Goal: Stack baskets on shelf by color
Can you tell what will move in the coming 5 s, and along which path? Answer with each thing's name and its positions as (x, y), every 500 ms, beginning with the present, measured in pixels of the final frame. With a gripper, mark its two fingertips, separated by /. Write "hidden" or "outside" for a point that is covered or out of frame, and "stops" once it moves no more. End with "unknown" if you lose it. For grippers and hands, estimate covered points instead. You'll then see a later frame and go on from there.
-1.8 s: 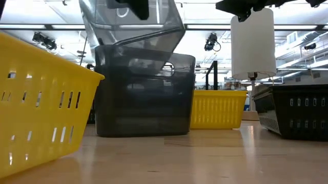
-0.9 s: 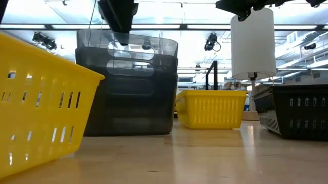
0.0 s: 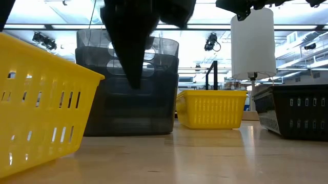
clear plastic bin: (127, 75) (129, 58) (130, 42) (129, 23) (122, 45) (121, 65) (123, 75) (118, 84) (115, 82) stops
dark gray translucent bins: (127, 93) (128, 77) (130, 62) (129, 41) (122, 58) (121, 74) (122, 82) (118, 89) (114, 89) stops
robot's left gripper: (134, 88)/(133, 86) (122, 93)/(122, 93) (120, 67)/(120, 67) (128, 31)/(127, 31) (122, 50)/(122, 50) (121, 73)/(121, 73) (124, 82)/(123, 82) (115, 86)/(115, 86) (108, 85)/(106, 84) (105, 83)/(103, 83) (127, 53)/(129, 53)

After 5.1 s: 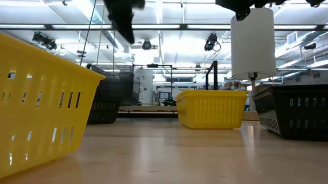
yellow slotted basket: (38, 105) (38, 105) (38, 105) (38, 105) (47, 106) (61, 107) (125, 110) (125, 110) (126, 110) (140, 95) (163, 71)
robot's left gripper: (133, 43)/(134, 42) (129, 42)/(129, 35) (108, 52)/(99, 39) (70, 60)/(46, 38) (62, 86)/(22, 68) (115, 101)/(108, 103) (144, 87)/(148, 91) (124, 73)/(112, 62) (127, 104)/(117, 105) (121, 98)/(120, 98) (129, 41)/(129, 41)
robot's right gripper: outside/(216, 3) (204, 3)/(202, 16) (180, 27)/(182, 38) outside/(180, 11) outside/(184, 6) outside/(183, 4) outside/(180, 3) outside/(180, 1) outside outside outside

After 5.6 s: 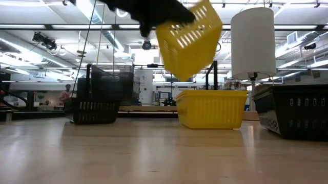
yellow slotted basket: (189, 42) (195, 65) (193, 85) (191, 105) (191, 105) (191, 105) (191, 105) (191, 105) (189, 105) (182, 105) (178, 101)
yellow slotted basket: (211, 109) (211, 109) (201, 109) (191, 109) (191, 109) (191, 109) (191, 109) (191, 109) (189, 109) (182, 109) (178, 105)
robot's left gripper: (195, 21)/(196, 20) (201, 51)/(202, 51) (192, 73)/(192, 72) (192, 66)/(195, 62) (196, 61)/(200, 55) (213, 22)/(218, 10) (204, 49)/(208, 40) (206, 76)/(210, 72) (190, 104)/(192, 105) (184, 108)/(185, 109) (183, 109)/(183, 109)

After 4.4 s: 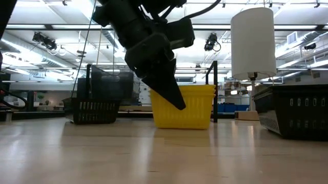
yellow slotted basket: (182, 105) (179, 102) (174, 96) (168, 85) (163, 74) (158, 66) (160, 72) (160, 89) (157, 93) stops
yellow slotted basket: (182, 109) (179, 106) (174, 100) (168, 89) (163, 77) (158, 69) (160, 75) (160, 93) (157, 95) stops
robot's left gripper: (184, 108)/(185, 109) (183, 109)/(183, 109) (173, 96)/(173, 96) (165, 83)/(165, 83) (160, 52)/(160, 52) (160, 63)/(160, 63) (156, 71)/(156, 71) (162, 89)/(162, 89) (151, 94)/(152, 95) (149, 92)/(151, 94) (163, 81)/(165, 83)

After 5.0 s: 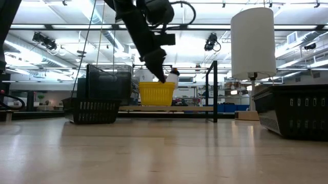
robot's left gripper: (163, 81)/(165, 83) (186, 66)/(190, 67) (178, 86)/(181, 87) (179, 82)/(182, 83) (161, 73)/(164, 74) (154, 85)/(156, 85) (148, 84)/(151, 84) (164, 67)/(164, 65) (155, 85)/(156, 86) (143, 81)/(142, 80) (108, 92)/(108, 94)

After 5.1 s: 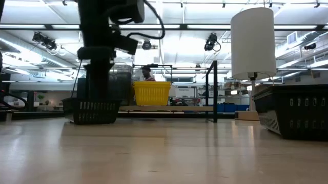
black slotted basket: (92, 110) (88, 109) (112, 82) (225, 10) (272, 38) (282, 76) (267, 91) (265, 103) (228, 81) (192, 62) (186, 52)
black slotted basket: (296, 111) (296, 111) (296, 111) (296, 111) (295, 111) (285, 111) (269, 111) (264, 108) (227, 86) (191, 66) (186, 55)
robot's left gripper: (106, 94)/(106, 97) (95, 117)/(95, 119) (102, 77)/(102, 77) outside outside (282, 82)/(282, 82) (278, 67)/(288, 62) (268, 101)/(276, 106) (214, 87)/(214, 87) (180, 70)/(179, 70) (181, 50)/(181, 50)

